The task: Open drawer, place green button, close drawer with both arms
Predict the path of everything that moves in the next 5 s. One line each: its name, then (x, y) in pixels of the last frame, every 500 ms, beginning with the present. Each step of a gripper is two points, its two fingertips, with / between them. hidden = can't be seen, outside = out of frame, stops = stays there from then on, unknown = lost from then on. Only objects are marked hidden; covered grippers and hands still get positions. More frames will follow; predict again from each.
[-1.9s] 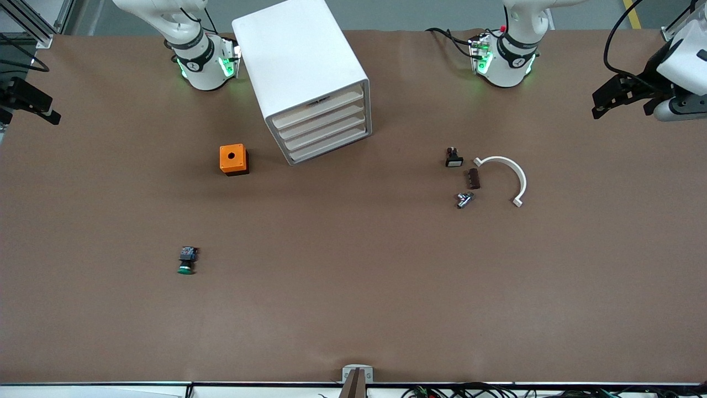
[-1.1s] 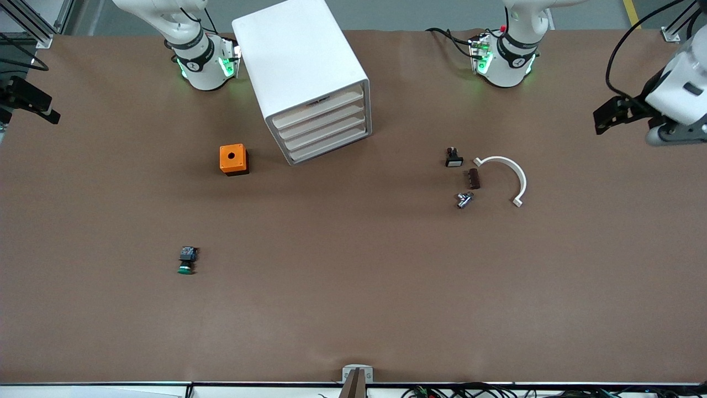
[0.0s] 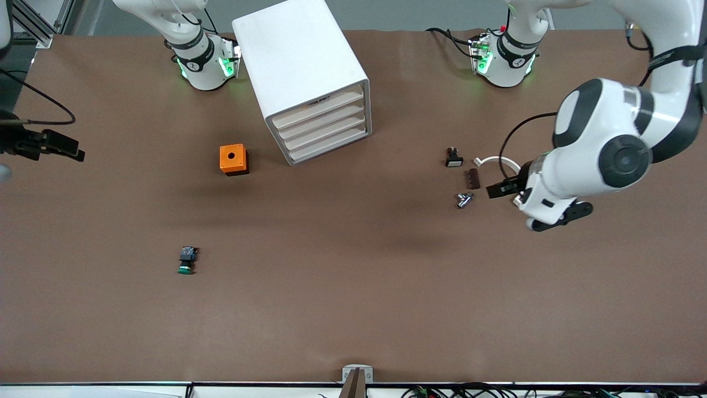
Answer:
green push button: (188, 260) (188, 260) (188, 260) (188, 260) (188, 260) (188, 260) (186, 260) (186, 259) (194, 255) (223, 240) (260, 220)
white drawer: (312, 104) (312, 104) (312, 104) (312, 104) (312, 104) (312, 104) (312, 104) (312, 104) (313, 108) (320, 123) (329, 143)
robot's left gripper: (494, 190)/(528, 178) (440, 198)/(467, 178) (406, 195)/(425, 170) (386, 193)/(396, 166) (372, 182)/(375, 154) (355, 171)/(352, 148) (339, 154)/(334, 135) (331, 139)/(327, 124) (327, 131)/(326, 126) (341, 156)/(340, 154) (349, 172)/(349, 169)
robot's right gripper: (40, 156)/(82, 157) (57, 198)/(96, 200) (110, 229)/(143, 232) (147, 249)/(178, 254) (170, 255)/(197, 260) (173, 254)/(197, 259) (178, 253)/(196, 257) (183, 253)/(195, 256) (192, 248)/(204, 252) (215, 234)/(227, 240) (261, 210)/(272, 218)

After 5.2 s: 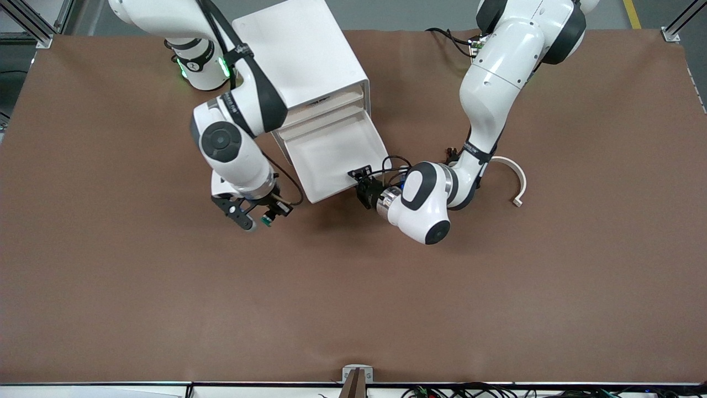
green push button: (272, 213) (308, 187) (332, 174) (340, 170) (344, 171) (345, 172) (345, 172) (343, 171) (336, 159) (329, 144) hidden
white drawer: (333, 149) (335, 154) (336, 155) (336, 155) (336, 155) (336, 155) (336, 155) (334, 153) (327, 139) (317, 116) (312, 104)
robot's left gripper: (351, 179)/(349, 173) (365, 211)/(360, 186) (385, 230)/(380, 199) (430, 255)/(428, 220) (431, 252)/(448, 223) (409, 236)/(435, 217) (378, 223)/(405, 211) (357, 204)/(384, 194) (338, 185)/(364, 175) (319, 161)/(344, 149) (311, 148)/(336, 136)
robot's right gripper: (274, 203)/(285, 211) (312, 178)/(321, 187) (337, 164)/(345, 173) (343, 160)/(350, 170) (348, 163)/(355, 173) (345, 162)/(355, 177) (326, 156)/(351, 175) (222, 171)/(257, 182) (91, 170)/(130, 171) (35, 170)/(78, 169) (47, 176)/(89, 175)

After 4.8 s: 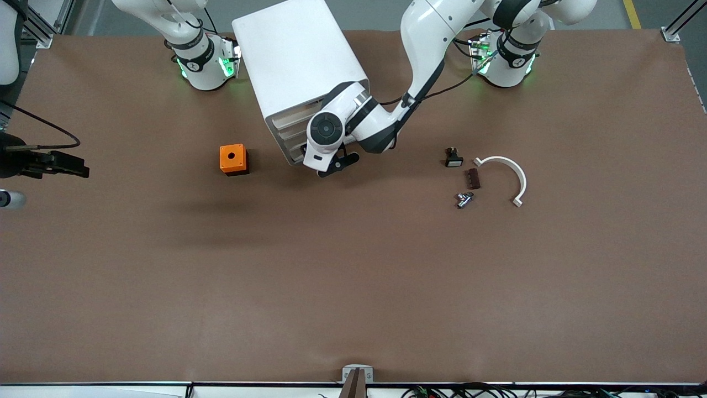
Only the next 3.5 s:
robot's left gripper: (311, 149)/(336, 137) (315, 157)/(339, 143) (373, 215)/(399, 195) (471, 212)/(504, 192) (560, 170)/(600, 156) (594, 135)/(638, 127) (589, 109)/(639, 104) (601, 104)/(650, 99)
robot's right gripper: (44, 174)/(87, 173) (38, 177)/(82, 176) (22, 167)/(68, 166) (13, 138)/(61, 137) (15, 134)/(61, 133) stops

